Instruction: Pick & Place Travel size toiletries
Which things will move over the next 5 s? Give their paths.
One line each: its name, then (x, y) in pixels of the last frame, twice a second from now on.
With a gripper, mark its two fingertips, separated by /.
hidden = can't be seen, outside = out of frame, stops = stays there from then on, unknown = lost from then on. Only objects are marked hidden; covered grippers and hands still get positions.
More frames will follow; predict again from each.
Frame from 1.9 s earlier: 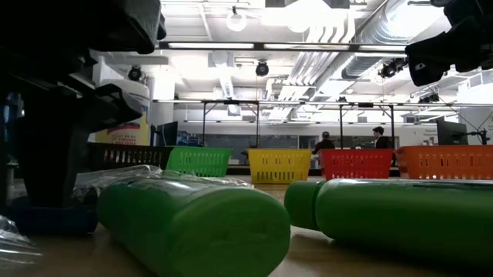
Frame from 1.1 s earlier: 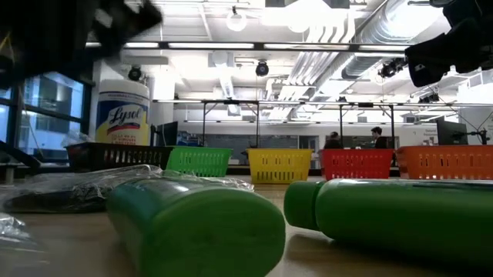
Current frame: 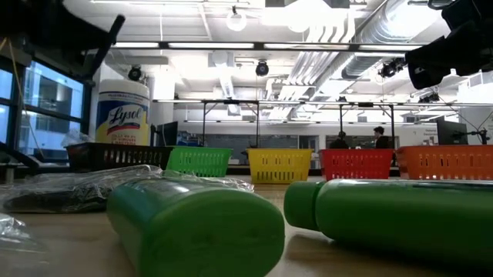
blue razor: (105, 48) (108, 52) (152, 16) (196, 92) (194, 125) (193, 148) (193, 159) hidden hidden hidden hidden
robot's left gripper: (113, 37)/(112, 37) (115, 44)/(115, 43) (163, 6)/(163, 6) (204, 89)/(204, 89) (200, 123)/(200, 123) (191, 143)/(190, 143) (192, 148)/(192, 148) (189, 168)/(188, 168) (198, 152)/(190, 154) (194, 74)/(185, 65) (101, 49)/(83, 39)

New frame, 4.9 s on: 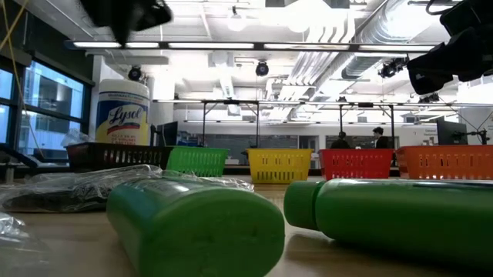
toothbrush in clear wrapper: (9, 234) (9, 234) (9, 234) (9, 234) (9, 234) (9, 234) (9, 234) (9, 234) (9, 234) (10, 212) (29, 165)
robot's left gripper: (126, 51)/(107, 37) (122, 10)/(122, 10) (120, 45)/(120, 45) (115, 81)/(115, 81) (106, 88)/(106, 88) (112, 51)/(112, 51) (93, 98)/(53, 80) outside outside outside outside

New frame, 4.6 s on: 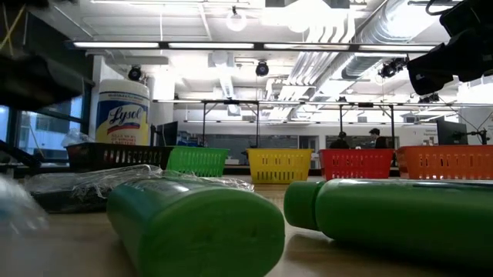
toothbrush in clear wrapper: (11, 206) (33, 155) (56, 104) (75, 62) (84, 55) (102, 35) (109, 49) (109, 87) (109, 124) (105, 132) (101, 132)
robot's left gripper: outside outside (85, 18)/(83, 17) (85, 62)/(84, 61) (97, 40)/(96, 40) (113, 6)/(113, 6) (122, 75)/(121, 76) (116, 114)/(114, 114) (114, 135)/(112, 135) (118, 140)/(116, 140) (121, 139)/(110, 141)
robot's right gripper: (410, 65)/(410, 65) (410, 65)/(410, 65) (410, 66)/(410, 66) (410, 66)/(410, 66) (410, 66)/(410, 66) (410, 66)/(410, 66) (410, 66)/(410, 66) (410, 69)/(410, 69) (411, 70)/(411, 70) (411, 70)/(411, 70) (407, 75)/(407, 76)

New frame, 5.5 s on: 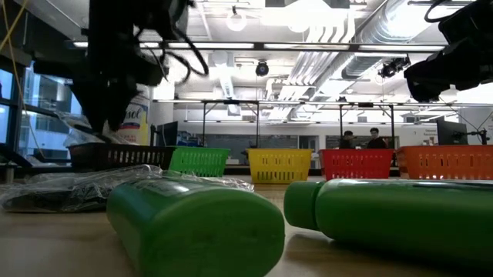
robot's left gripper: (115, 128)/(102, 131) (152, 39)/(149, 34) (145, 63)/(144, 62) (134, 62)/(134, 62) (121, 75)/(121, 75) (121, 79)/(121, 79) stops

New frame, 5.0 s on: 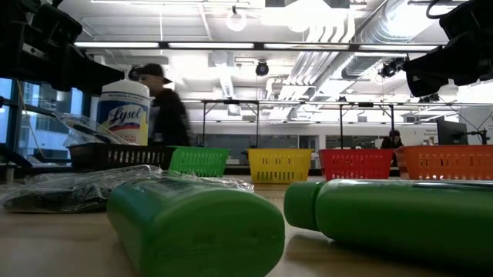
robot's left gripper: (120, 81)/(120, 81) (120, 81)/(120, 81) (122, 82)/(122, 82) (123, 74)/(123, 74) (127, 46)/(127, 46) (123, 56)/(123, 56) (124, 56)/(124, 56) (124, 55)/(124, 55) (124, 52)/(124, 52) (124, 52)/(124, 52) (123, 57)/(123, 57)
robot's right gripper: (406, 66)/(405, 66) (406, 66)/(405, 66) (405, 66)/(405, 66) (404, 58)/(404, 58) (403, 49)/(403, 49) (402, 47)/(402, 47) (403, 55)/(403, 55) (403, 49)/(403, 49) (395, 54)/(394, 54) (378, 40)/(378, 40) (400, 43)/(400, 43)

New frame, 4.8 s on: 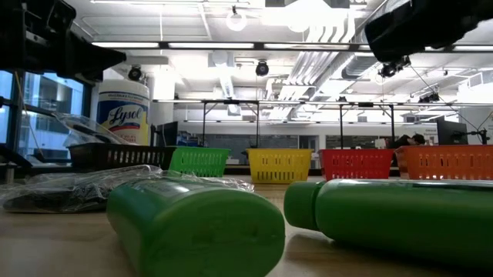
robot's left gripper: (124, 56)/(124, 56) (124, 57)/(124, 57) (126, 60)/(126, 60) (126, 66)/(126, 66) stops
robot's right gripper: (375, 45)/(375, 45) (479, 29)/(479, 29) outside outside outside outside outside outside outside outside outside

